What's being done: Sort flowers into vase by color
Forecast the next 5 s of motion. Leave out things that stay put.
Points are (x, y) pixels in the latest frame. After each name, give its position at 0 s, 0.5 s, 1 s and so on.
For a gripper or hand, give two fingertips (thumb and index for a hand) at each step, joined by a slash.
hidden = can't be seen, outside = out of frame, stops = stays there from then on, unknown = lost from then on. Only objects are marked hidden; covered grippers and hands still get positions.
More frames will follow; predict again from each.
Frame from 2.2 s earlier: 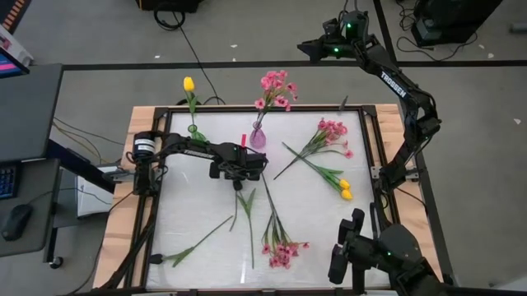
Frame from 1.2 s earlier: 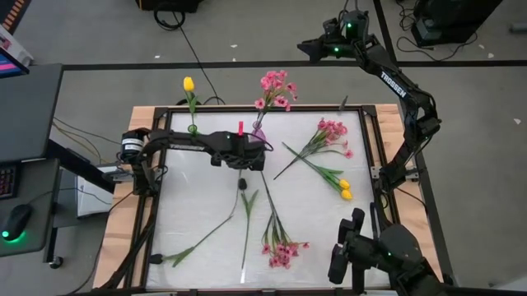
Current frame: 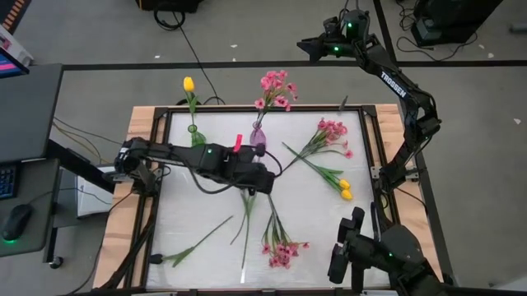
black tulip: (251, 191) (281, 171) (299, 171) (312, 178) (314, 172) (315, 166) (316, 164) (316, 164) (324, 169) (335, 175) (342, 184)
hand on the right: outside outside outside outside outside (354, 278)/(368, 267) (356, 288)/(374, 273) outside outside outside outside
robot's left gripper: (256, 177)/(256, 177) (287, 167)/(287, 167) (301, 175)/(301, 175) (312, 184)/(312, 184) (316, 181)/(316, 181) (317, 172)/(317, 172) (316, 167)/(316, 167) (316, 167)/(316, 167) (317, 168)/(317, 168) (335, 178)/(335, 178) (344, 194)/(344, 195)
robot's right gripper: (296, 44)/(301, 41) (296, 44)/(301, 41) (296, 44)/(301, 41) (296, 44)/(301, 41) (296, 44)/(301, 41) (296, 43)/(300, 41) (294, 47)/(297, 47) (305, 58)/(302, 57) (353, 61)/(348, 53) (386, 77)/(380, 65) (394, 81)/(388, 68)

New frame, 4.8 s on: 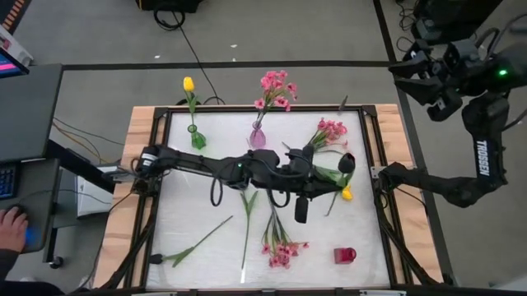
black tulip: (341, 179) (344, 190) (347, 201) (348, 207) (348, 210) (347, 210) (347, 209) (347, 209) (347, 212) (346, 222) (347, 219)
hand on the left: (0, 224)/(3, 210) (0, 222)/(6, 209) (0, 221)/(9, 208) (0, 220)/(12, 207) (1, 220)/(16, 206) (1, 228)/(13, 216) (0, 239)/(8, 231) outside outside outside outside
robot's left gripper: (341, 187)/(341, 187) (347, 197)/(347, 197) (348, 203)/(348, 203) (346, 220)/(346, 221) (346, 219)/(346, 219) (347, 217)/(347, 218) (347, 217)/(347, 218) (346, 218)/(346, 218) (346, 220)/(346, 220) (345, 231)/(345, 231) (348, 227)/(348, 227)

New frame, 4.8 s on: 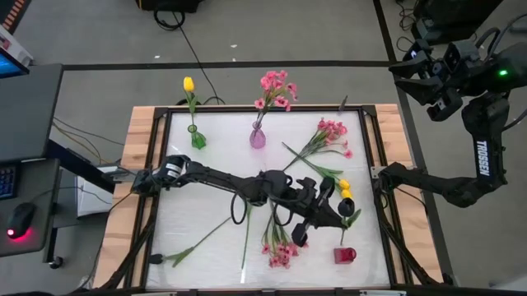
black tulip: (346, 218) (349, 220) (350, 225) (351, 229) (352, 230) (352, 229) (352, 228) (349, 230) (348, 230) (349, 226) (348, 225)
robot's left gripper: (346, 227)/(346, 227) (350, 228)/(349, 229) (349, 233)/(349, 233) (352, 236)/(352, 236) (352, 237)/(352, 237) (353, 235)/(353, 236) (354, 232)/(352, 238) (354, 231)/(352, 238) (354, 232)/(352, 239) (355, 219)/(352, 236) (353, 220)/(350, 237)

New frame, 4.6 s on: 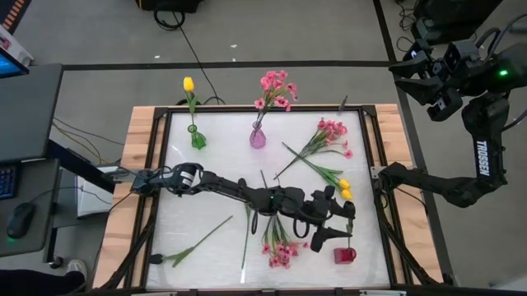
robot's left gripper: (355, 220)/(351, 237) (352, 218)/(349, 235) (349, 213)/(347, 230) (334, 206)/(332, 222) (313, 203)/(314, 218) (298, 199)/(302, 212) (280, 180)/(284, 196) (248, 159)/(252, 176) (246, 162)/(249, 178) (245, 184)/(245, 197) (236, 203)/(236, 214)

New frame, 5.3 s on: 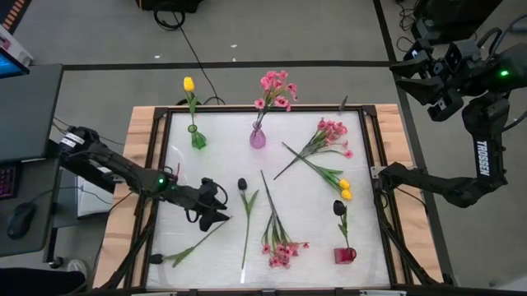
black tulip: (187, 247) (187, 247) (187, 247) (187, 247) (187, 247) (187, 246) (186, 246) (186, 245) (192, 246) (206, 240) (227, 222)
robot's left gripper: (227, 210)/(229, 220) (206, 225)/(211, 233) (195, 233)/(203, 239) (193, 240)/(202, 247) (194, 243)/(203, 251) (193, 241)/(201, 249) (195, 242)/(197, 244) (195, 244)/(196, 244) (201, 245)/(202, 245) (215, 242)/(216, 243) (235, 218)/(235, 219)

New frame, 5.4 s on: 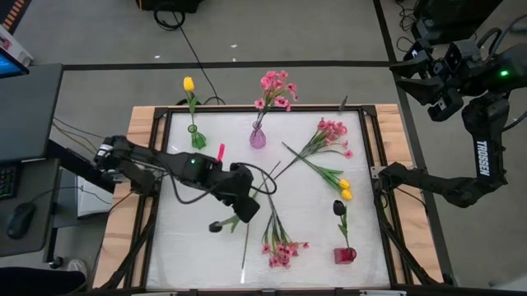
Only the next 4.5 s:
black tulip: (245, 205) (268, 190) (286, 171) (293, 156) (298, 148) (300, 137) (299, 128) (298, 126) stops
robot's left gripper: (250, 204)/(250, 204) (278, 189)/(278, 190) (289, 172)/(289, 173) (298, 150)/(298, 151) (301, 150)/(301, 151) (301, 145)/(301, 146) (301, 135)/(301, 135) (301, 135)/(301, 135) (301, 135)/(301, 136) (300, 130)/(300, 131)
robot's right gripper: (395, 81)/(388, 67) (395, 81)/(388, 67) (395, 80)/(389, 67) (396, 72)/(390, 60) (393, 69)/(388, 57) (392, 56)/(384, 52) (373, 68)/(367, 75) (361, 96)/(361, 106) (334, 109)/(336, 117) (310, 116)/(312, 124)

